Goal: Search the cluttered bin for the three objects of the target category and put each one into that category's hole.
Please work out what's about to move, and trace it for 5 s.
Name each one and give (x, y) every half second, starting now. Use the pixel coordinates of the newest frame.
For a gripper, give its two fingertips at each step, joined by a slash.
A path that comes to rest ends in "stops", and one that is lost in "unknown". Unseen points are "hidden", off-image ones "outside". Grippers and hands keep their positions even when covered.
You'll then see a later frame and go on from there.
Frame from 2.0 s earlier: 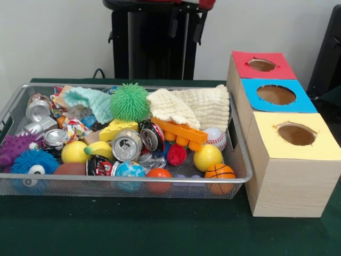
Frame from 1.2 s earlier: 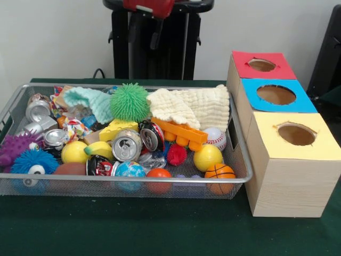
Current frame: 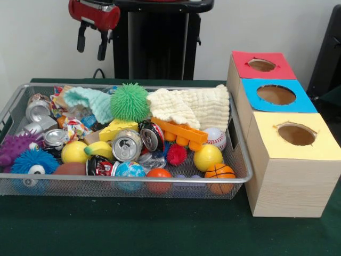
mint green cloth: (95, 102) (95, 102) (95, 103) (94, 103) (95, 103) (98, 103) (102, 102) (106, 96) (107, 81) (97, 74) (70, 77)
gripper: (94, 58)/(79, 52) (96, 69)/(81, 64) (97, 84)/(82, 79) (88, 96)/(72, 91) (84, 105)/(68, 100) (95, 111)/(80, 106) (100, 110)/(92, 108) (104, 100)/(104, 100) (99, 76)/(99, 76) (78, 57)/(78, 57) (37, 51)/(37, 51)

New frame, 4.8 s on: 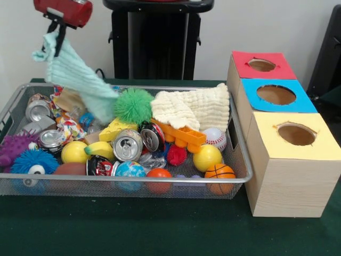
mint green cloth: (78, 78) (59, 75) (50, 71) (79, 61) (108, 46) (110, 37) (106, 37) (85, 45) (57, 61) (49, 81) (46, 103)
green spiky ball: (134, 107) (117, 105) (107, 103) stops
gripper: (43, 52)/(43, 52) (16, 43)/(16, 43) (17, 38)/(17, 38) (57, 16)/(57, 16) outside outside outside outside (17, 12)/(17, 12) (16, 50)/(16, 50) (27, 87)/(27, 87)

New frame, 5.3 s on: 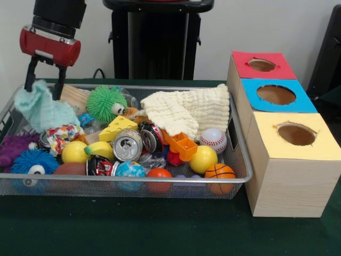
mint green cloth: (45, 109) (37, 119) (34, 122) stops
gripper: (47, 98)/(30, 92) (48, 94)/(27, 87) (50, 66)/(26, 59) (103, 63)/(80, 58) (166, 74)/(146, 71) (205, 87)/(186, 86) (202, 99)/(185, 97) (187, 101)/(171, 97) (181, 110)/(165, 106) (179, 114)/(163, 110) (172, 112)/(167, 111)

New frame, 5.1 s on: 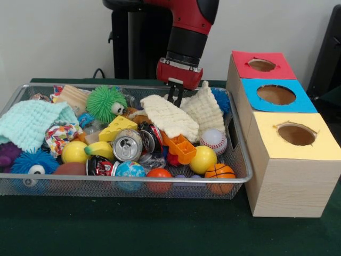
cream cloth: (186, 114) (184, 112) (171, 98) (118, 89) (80, 96) (71, 110) (70, 134) stops
gripper: (168, 112)/(168, 111) (167, 97)/(167, 97) (157, 63)/(157, 63) (105, 44)/(105, 44) (58, 48)/(58, 48) (68, 64)/(66, 64) (93, 76)/(72, 72) (104, 76)/(83, 72) (136, 76)/(114, 73) (161, 91)/(139, 89) (157, 101)/(136, 100)

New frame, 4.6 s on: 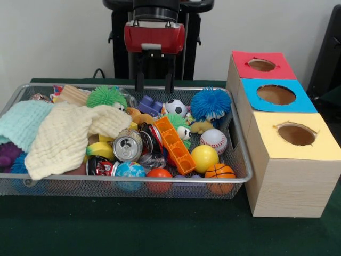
long orange toy block: (175, 145) (175, 145) (175, 145) (175, 145) (175, 145) (175, 146) (174, 142) (170, 134) (170, 135) (171, 133) (171, 132)
gripper: (162, 93)/(140, 92) (155, 102)/(134, 100) (149, 105)/(129, 102) (149, 111)/(129, 108) (152, 116)/(133, 113) (153, 117)/(134, 114) (158, 122)/(140, 120) (157, 126)/(140, 124) (153, 125)/(136, 122) (149, 125)/(132, 121) (148, 126)/(131, 122)

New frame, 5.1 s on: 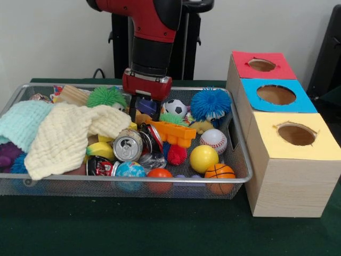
long orange toy block: (172, 132) (167, 132) stops
crushed black soda can: (151, 139) (153, 140) (157, 142) stops
gripper: (148, 126)/(131, 122) (139, 125)/(122, 121) (133, 120)/(117, 117) (136, 119)/(119, 117) (144, 115)/(126, 114) (147, 107)/(128, 106) (157, 112)/(139, 111) (158, 106)/(141, 105) (150, 102)/(133, 100) (151, 104)/(135, 102) (154, 107)/(138, 105)

